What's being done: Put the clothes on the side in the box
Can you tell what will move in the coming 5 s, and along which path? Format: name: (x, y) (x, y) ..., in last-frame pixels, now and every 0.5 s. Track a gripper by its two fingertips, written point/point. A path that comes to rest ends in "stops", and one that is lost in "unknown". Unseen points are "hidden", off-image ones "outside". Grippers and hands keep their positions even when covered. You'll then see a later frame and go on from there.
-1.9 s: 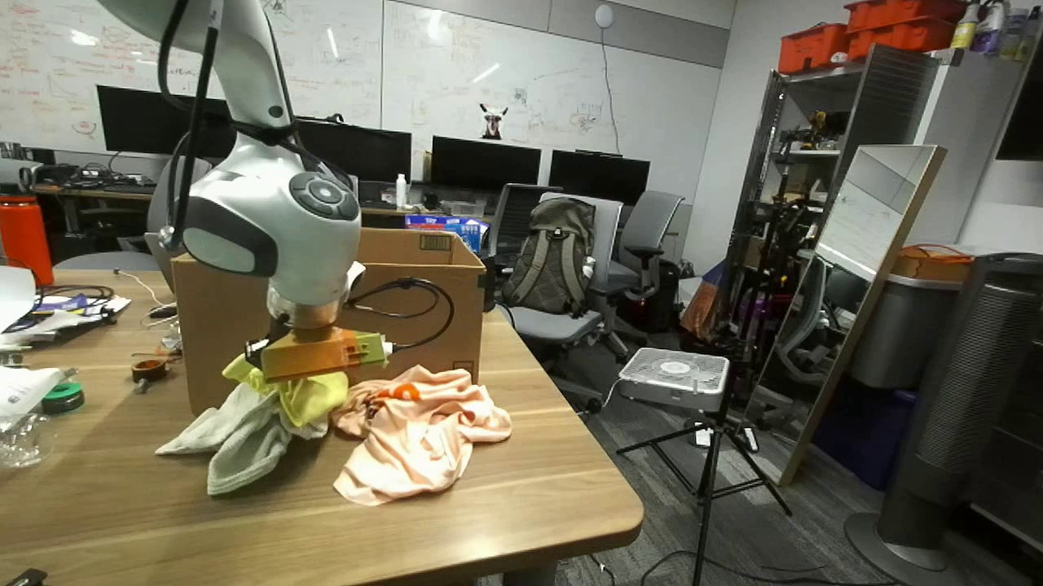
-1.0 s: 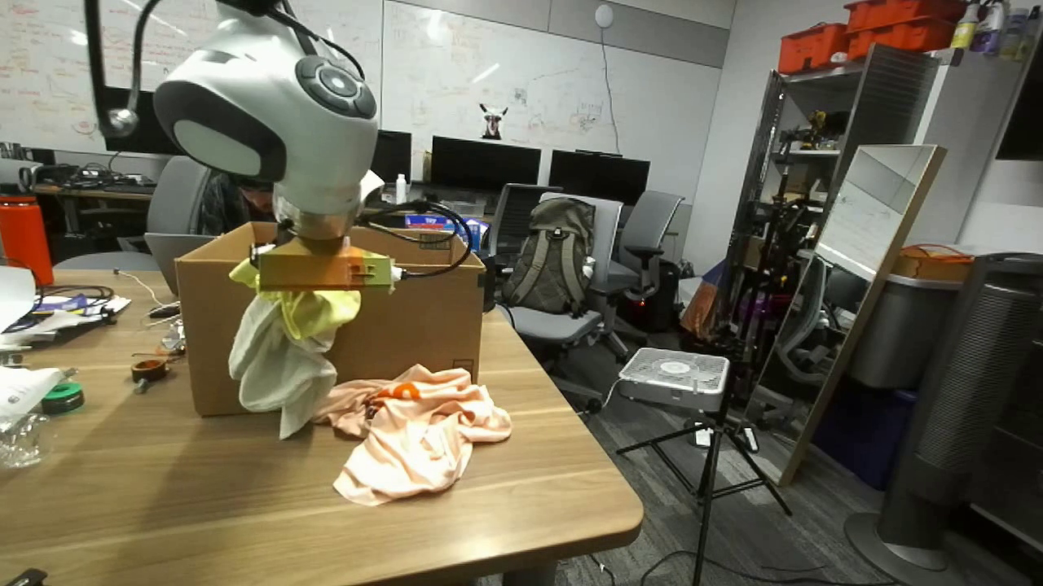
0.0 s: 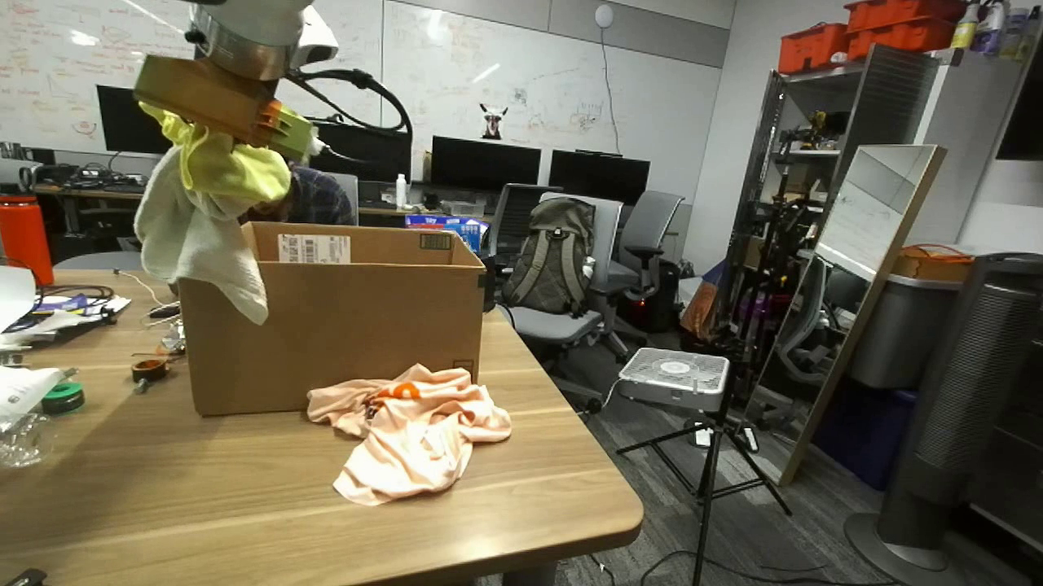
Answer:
yellow cloth: (222, 160) (151, 115) (162, 86) (229, 103) (269, 113) (277, 117) hidden hidden hidden hidden hidden
white cloth: (196, 231) (126, 192) (146, 169) (215, 180) (260, 191) (269, 195) hidden hidden hidden hidden hidden
gripper: (226, 155)/(211, 150) (146, 103)/(129, 96) (174, 79)/(160, 72) (242, 103)/(231, 97) (284, 109)/(275, 104) (286, 116)/(257, 99) (301, 115)/(255, 94) (345, 126)/(303, 108) (388, 127)/(344, 114) (397, 156)/(351, 145) (420, 182)/(370, 180)

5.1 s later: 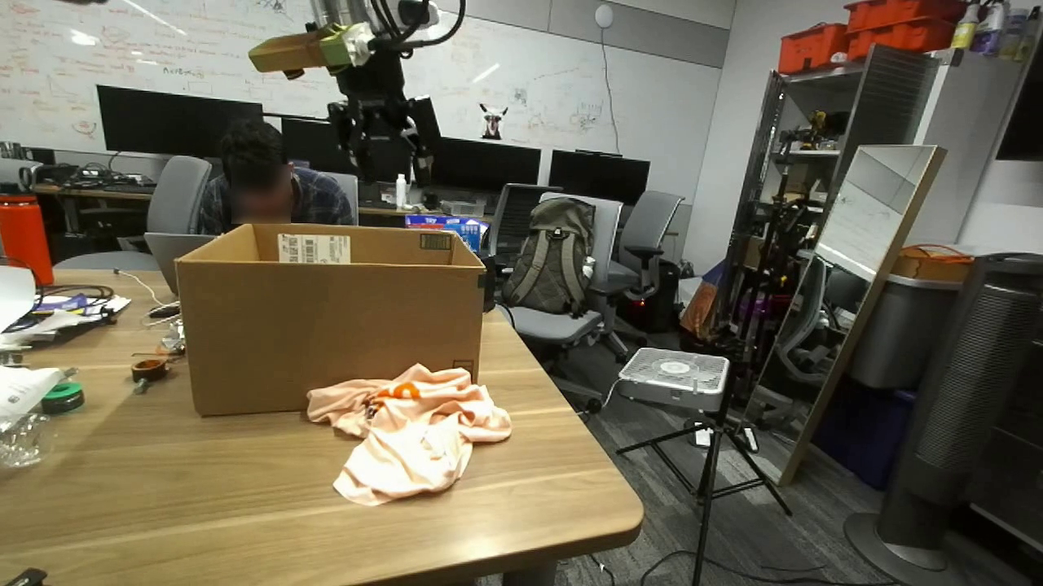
gripper: (424, 186)/(373, 185) (461, 208)/(407, 219) (490, 223)/(434, 240) (492, 249)/(434, 262) (484, 270)/(428, 279) (511, 287)/(456, 296) (513, 320)/(457, 326) (509, 350)/(454, 357) (509, 367)/(454, 374) (503, 375)/(451, 385) (506, 379)/(455, 389)

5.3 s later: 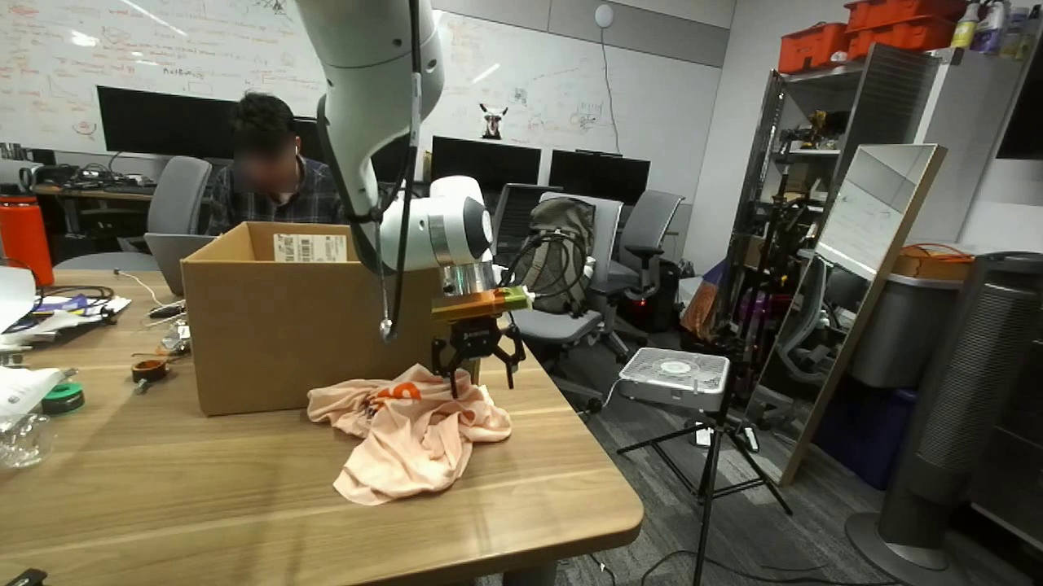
peach shirt with orange print: (409, 430) (409, 430) (396, 431) (387, 430) (385, 429) (386, 422) (389, 409) (399, 375) (385, 321) (320, 261) (213, 206)
gripper: (509, 387)/(459, 397) (511, 413)/(459, 422) (467, 429)/(414, 427) (453, 430)/(401, 422) (442, 429)/(417, 424) (432, 416)/(428, 415) (432, 376)/(427, 375) (433, 317)/(428, 315) (404, 234)/(400, 231) (322, 157)/(317, 154) (213, 90)/(206, 85)

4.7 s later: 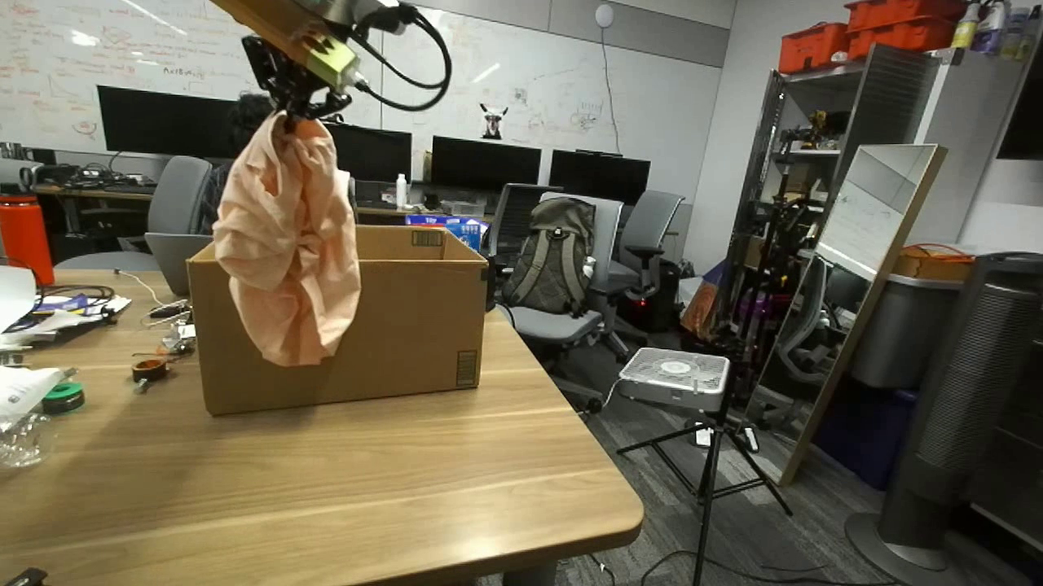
peach shirt with orange print: (288, 239) (181, 191) (158, 171) (158, 173) (134, 158) (77, 114) (127, 129) (199, 145) (283, 156) (341, 210) (334, 300)
gripper: (287, 134)/(281, 130) (180, 65)/(173, 60) (157, 47)/(151, 42) (158, 63)/(153, 59) (118, 30)/(113, 25) outside (143, 36)/(139, 32) (217, 64)/(215, 61) (298, 69)/(296, 66) (325, 64)/(324, 60) (313, 70)/(303, 49)

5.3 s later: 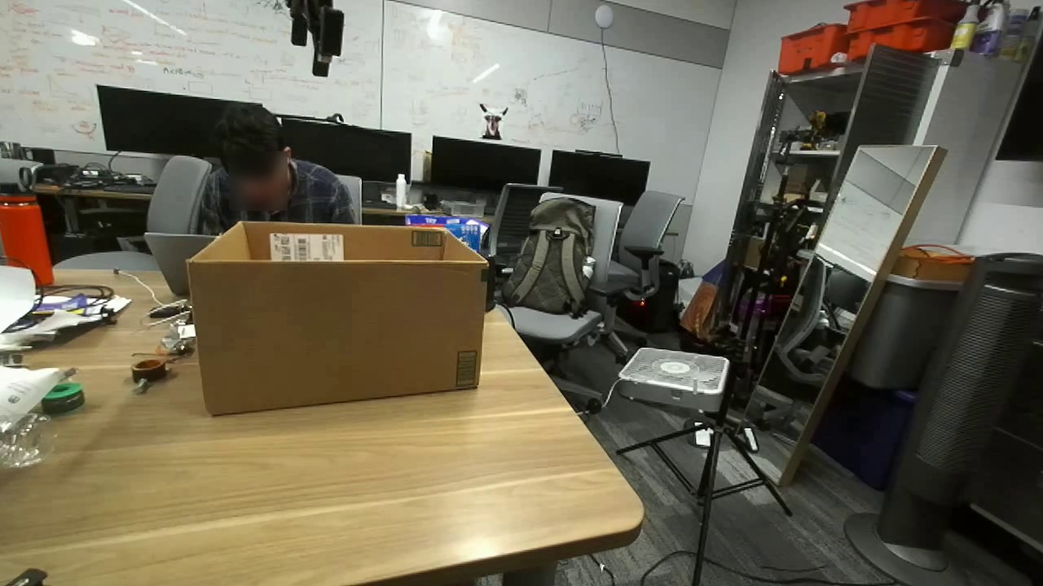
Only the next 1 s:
gripper: (320, 77)/(300, 49) (378, 80)/(344, 57) (447, 76)/(395, 51)

